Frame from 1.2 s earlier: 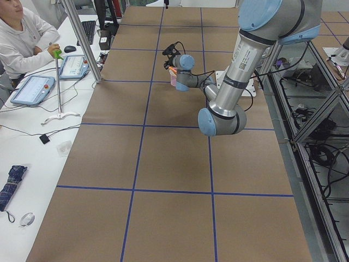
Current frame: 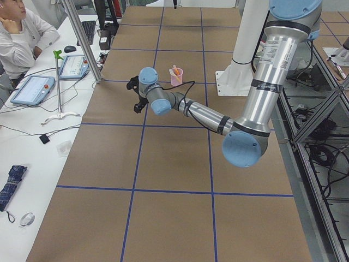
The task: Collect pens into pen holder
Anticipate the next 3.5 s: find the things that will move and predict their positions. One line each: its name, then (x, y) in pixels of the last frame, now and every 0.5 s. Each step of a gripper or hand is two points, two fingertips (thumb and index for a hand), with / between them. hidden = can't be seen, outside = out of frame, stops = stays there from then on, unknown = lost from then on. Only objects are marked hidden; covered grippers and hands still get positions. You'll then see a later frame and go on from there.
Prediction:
hand on the left: (10, 21)/(4, 20) (12, 23)/(4, 21) (13, 25)/(3, 21) (15, 25)/(5, 22) (16, 25)/(10, 23) stops
robot's left gripper: (140, 112)/(151, 102) (128, 150)/(141, 138) (145, 194)/(155, 177) (158, 197)/(165, 178) (166, 191)/(173, 172) stops

